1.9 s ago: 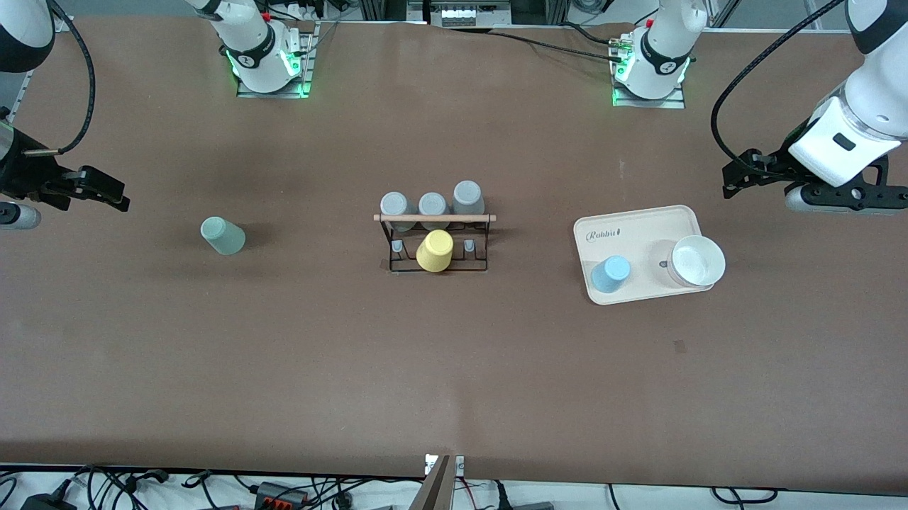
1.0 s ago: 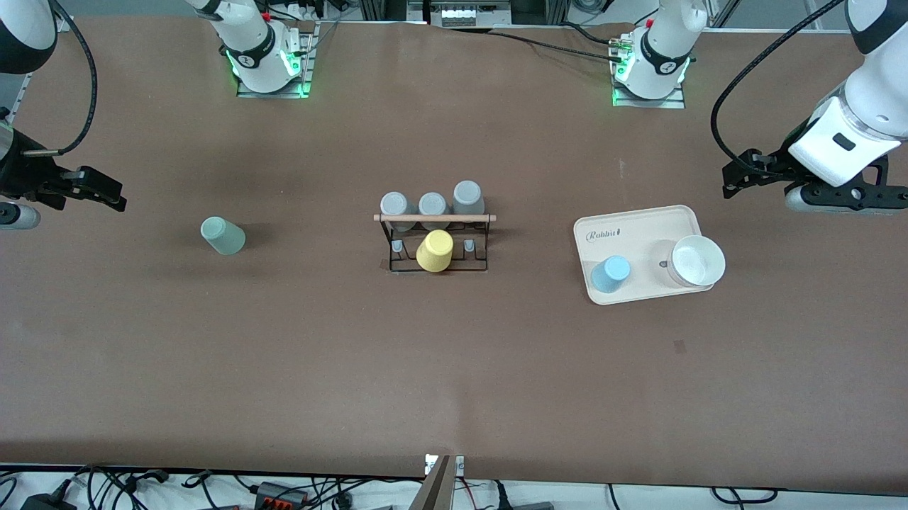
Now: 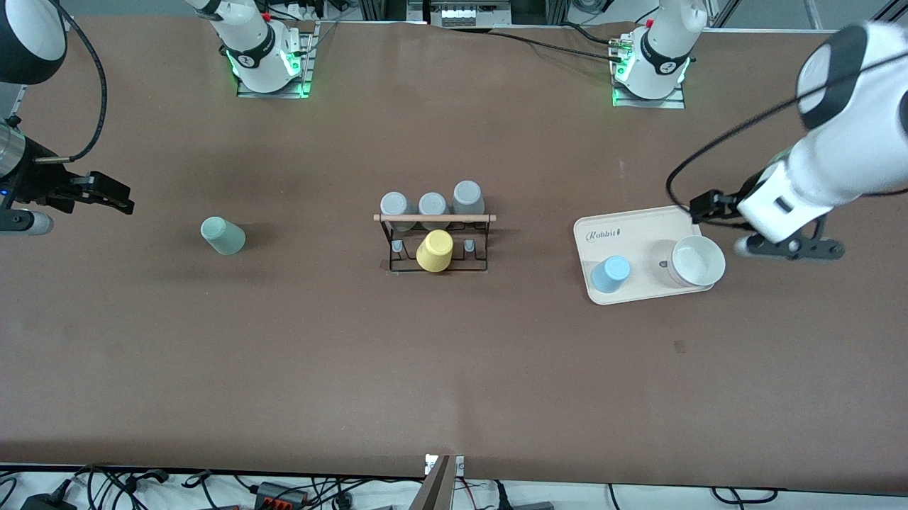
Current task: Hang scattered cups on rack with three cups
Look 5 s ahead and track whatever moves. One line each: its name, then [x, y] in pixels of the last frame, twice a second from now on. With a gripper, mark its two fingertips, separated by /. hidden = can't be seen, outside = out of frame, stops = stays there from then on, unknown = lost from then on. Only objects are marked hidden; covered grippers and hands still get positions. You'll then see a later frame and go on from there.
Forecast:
light blue cup: [611, 273] [611, 273] [611, 273] [611, 273] [611, 273] hidden [560, 245] [508, 223] [489, 234] [471, 245] [468, 244]
robot's left gripper: [693, 220]/[745, 224] [642, 249]/[686, 255] [607, 261]/[647, 267] [597, 262]/[635, 268] [598, 262]/[630, 267] [598, 269]/[625, 272] [560, 236]/[589, 242] [504, 202]/[534, 204] [475, 235]/[504, 233] [463, 230]/[491, 228] [460, 237]/[488, 235]
robot's right gripper: [75, 208]/[129, 209] [90, 218]/[144, 218] stops

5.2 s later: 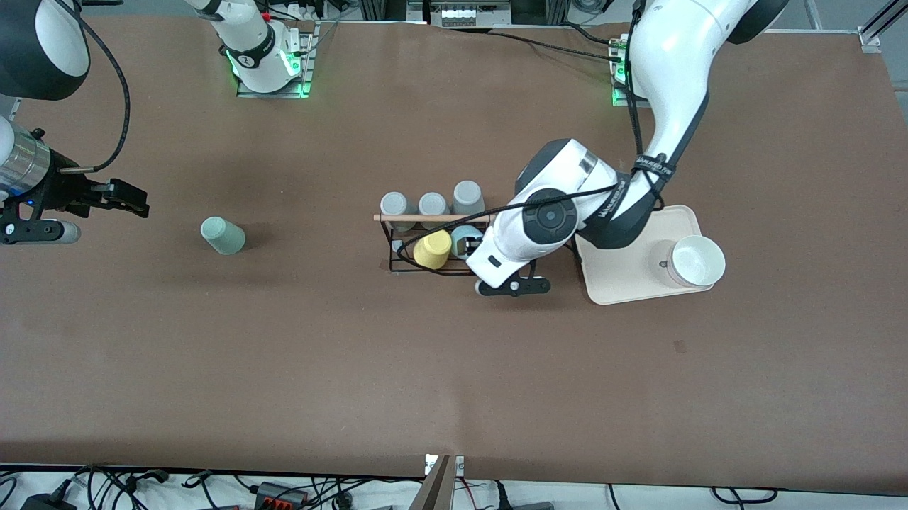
pale green cup: [223, 235] [223, 235] [223, 235] [223, 235] [223, 235] [223, 236] [224, 238] [226, 241] [273, 260] [312, 260] [349, 254]
robot's left gripper: [469, 250]/[508, 248] [571, 276]/[617, 264] [684, 248]/[732, 230] [691, 227]/[741, 215] [694, 220]/[744, 208] [715, 209]/[767, 200] [716, 205]/[770, 199] [720, 203]/[774, 196] [719, 199]/[774, 196] [721, 191]/[777, 197] [723, 191]/[778, 197]
robot's right gripper: [90, 212]/[144, 212] [110, 214]/[164, 211] [121, 219]/[174, 216] [166, 255]/[211, 252] [185, 246]/[225, 245] [194, 235]/[231, 235] [201, 227]/[235, 227] [206, 231]/[232, 230] [246, 249]/[275, 245] [316, 244]/[347, 243] [359, 233]/[390, 235]

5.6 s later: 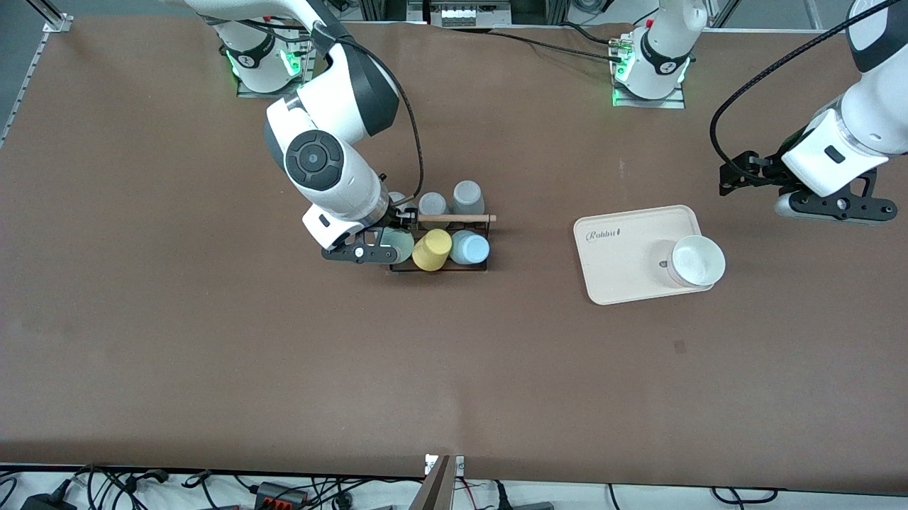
robot's right gripper: [375, 226]/[405, 228] [378, 231]/[407, 232] [384, 236]/[412, 238] [385, 239]/[412, 241] [379, 243]/[417, 247] [332, 254]/[377, 262] [212, 285]/[258, 294] [93, 273]/[146, 277] [53, 263]/[110, 262] [70, 237]/[124, 236] [80, 224]/[133, 222]

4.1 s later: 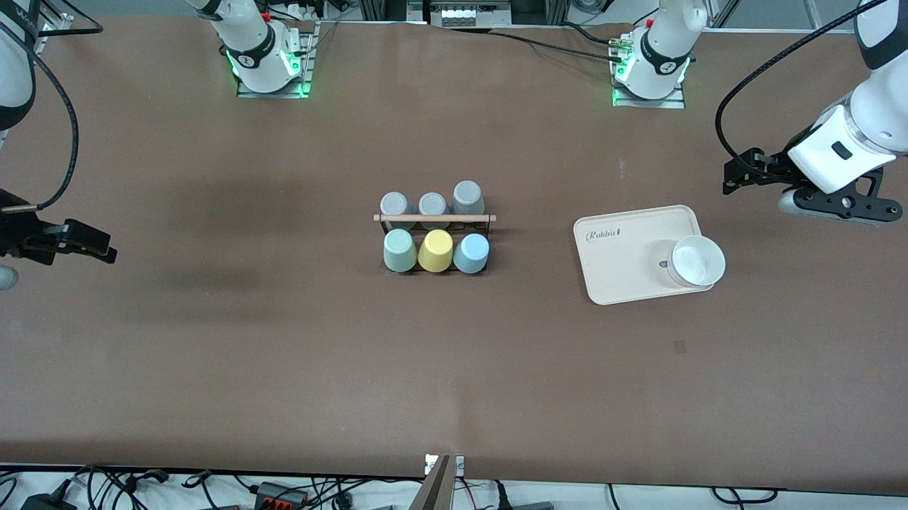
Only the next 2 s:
robot's right gripper: [56, 258]/[112, 256] [77, 231]/[130, 230] [79, 223]/[132, 222] [73, 215]/[127, 213] [72, 212]/[126, 210]

